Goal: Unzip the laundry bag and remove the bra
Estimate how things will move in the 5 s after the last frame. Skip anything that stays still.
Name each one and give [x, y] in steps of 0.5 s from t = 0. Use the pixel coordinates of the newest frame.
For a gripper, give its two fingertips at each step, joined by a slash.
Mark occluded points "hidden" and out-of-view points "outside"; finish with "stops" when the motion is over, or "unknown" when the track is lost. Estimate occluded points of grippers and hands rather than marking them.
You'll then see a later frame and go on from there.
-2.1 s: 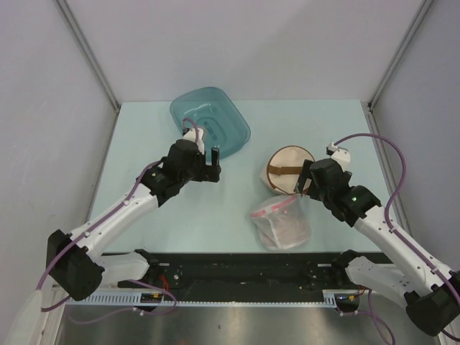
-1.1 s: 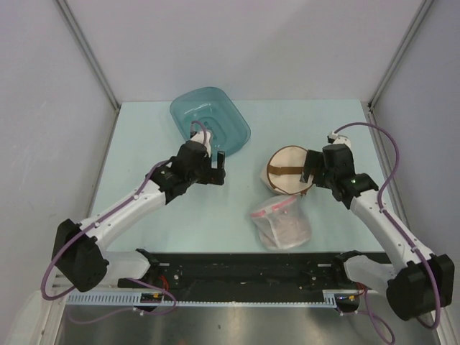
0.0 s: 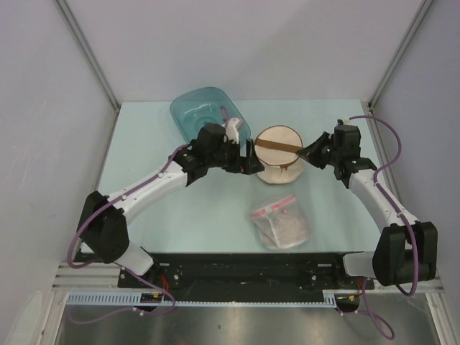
round beige laundry bag with brown trim: [280, 155] [280, 153] [283, 158] [287, 163] [284, 163] [276, 162] [274, 162] [274, 162] [274, 162] [274, 161] [280, 163]
robot's left gripper: [245, 165]/[263, 167] [252, 174]/[267, 166] [261, 161]/[277, 152] [272, 162]/[277, 159] [272, 158]/[272, 158] [266, 155]/[266, 155] [264, 156]/[264, 156] [264, 156]/[264, 156] [263, 156]/[263, 156] [264, 155]/[264, 155] [271, 154]/[271, 154]
robot's right gripper: [299, 153]/[299, 153] [299, 156]/[299, 156] [301, 157]/[301, 157] [305, 167]/[305, 168] [288, 173]/[300, 178] [285, 181]/[293, 182] [277, 185]/[284, 184] [275, 185]/[282, 184] [275, 178]/[277, 178] [280, 178]/[280, 178] [296, 181]/[296, 181]

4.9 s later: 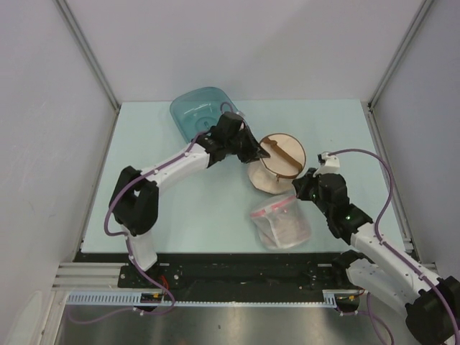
round beige laundry bag with brown trim: [277, 163] [292, 165] [292, 165] [293, 165] [295, 166] [295, 165] [298, 152] [278, 145] [286, 154] [296, 160] [303, 164]
robot's left gripper: [268, 155]/[268, 155] [270, 151]/[288, 145] [245, 163]/[265, 157] [269, 185]/[283, 175] [287, 178]/[289, 177] [284, 174]/[285, 174] [281, 161]/[282, 161] [271, 154]/[271, 154] [275, 161]/[276, 161] [274, 151]/[291, 153] [258, 175]/[275, 165]
robot's right gripper: [294, 181]/[294, 181] [294, 187]/[294, 187] [293, 185]/[293, 185] [293, 184]/[293, 184] [295, 188]/[295, 188] [321, 183]/[321, 183] [315, 181]/[319, 183] [316, 161]/[335, 169] [306, 154]/[318, 162] [316, 163]/[316, 163] [322, 171]/[322, 171]

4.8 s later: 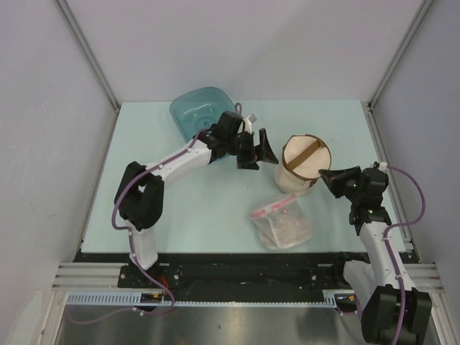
round beige laundry bag with brown trim: [303, 164] [303, 163] [304, 163] [301, 162] [296, 160] [294, 160] [294, 160] [302, 158] [311, 165] [311, 172] [311, 172]
robot's left gripper: [260, 168]/[277, 162] [279, 163]/[295, 155] [284, 167]/[295, 162] [290, 162]/[290, 162] [289, 159]/[289, 159] [288, 160]/[288, 160] [288, 159]/[288, 159] [295, 149]/[295, 149] [274, 146]/[294, 142] [280, 166]/[298, 160] [295, 167]/[300, 165]
robot's right gripper: [321, 171]/[321, 171] [320, 170]/[320, 170] [320, 169]/[320, 169] [309, 168]/[318, 176] [292, 185]/[302, 187] [293, 174]/[301, 176] [300, 172]/[300, 172] [326, 170]/[326, 170] [301, 176]/[301, 176] stops

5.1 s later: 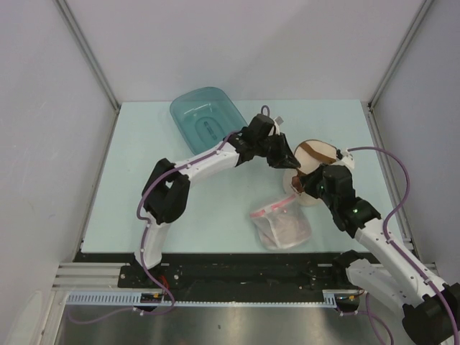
round beige laundry bag with brown trim: [311, 172] [307, 167] [308, 164] [311, 163] [311, 162] [312, 162] [300, 151] [294, 149] [295, 150] [299, 157] [299, 158]
robot's left gripper: [297, 166]/[299, 165] [291, 161]/[291, 161] [286, 150]/[290, 149] [264, 152]/[284, 150] [285, 165]/[304, 160] [303, 154]/[303, 154] [281, 139]/[281, 139] [291, 140]/[291, 140] [298, 139]/[298, 139] [318, 146]/[332, 160] [254, 145]/[271, 141]
robot's right gripper: [302, 177]/[302, 177] [333, 179]/[333, 179] [328, 177]/[328, 177] [314, 179]/[314, 179] [313, 178]/[313, 178] [315, 178]/[315, 178] [341, 182]/[341, 182] [335, 164]/[346, 174] [331, 149]/[346, 162] [371, 157]/[383, 175] [348, 157]/[363, 172]

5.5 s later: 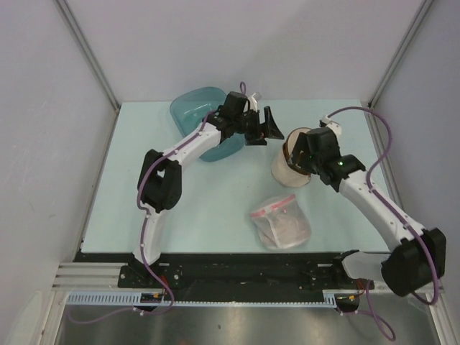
round beige laundry bag with brown trim: [298, 158] [298, 157] [303, 155] [310, 161] [307, 166] [306, 170] [306, 177] [306, 179] [308, 178] [305, 180] [302, 181]
pale cream bra: hidden hidden [302, 160] [303, 161] [301, 162] [298, 161] [298, 163] [298, 164] [299, 163] [296, 165] [294, 165]
robot's left gripper: [267, 143]/[283, 137] [268, 147]/[283, 142] [276, 153]/[291, 149] [289, 155]/[289, 155] [287, 153]/[287, 153] [285, 150]/[285, 150] [284, 155]/[284, 155] [283, 157]/[283, 157] [275, 158]/[290, 156] [281, 149]/[297, 147] [287, 155]/[299, 155]
robot's right gripper: [293, 157]/[313, 165] [306, 153]/[306, 153] [313, 145]/[313, 145] [339, 172]/[339, 172] [337, 196]/[345, 209] [355, 166]/[361, 175] [316, 168]/[329, 180] [314, 170]/[330, 181] [319, 166]/[319, 166] [314, 171]/[314, 171] [313, 169]/[313, 169]

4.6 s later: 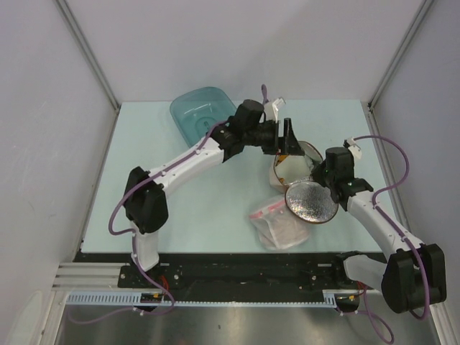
pale cream bra: [295, 166] [294, 165] [293, 164] [293, 162] [294, 163] [294, 163] [294, 163] [294, 163] [291, 157] [288, 153] [280, 159]
robot's left gripper: [289, 153]/[303, 152] [285, 157]/[297, 157] [283, 162]/[298, 165] [292, 169]/[292, 169] [297, 147]/[297, 147] [290, 161]/[295, 163] [281, 165]/[293, 170] [283, 171]/[283, 171] [292, 155]/[292, 155] [284, 135]/[284, 135] [280, 114]/[280, 114]

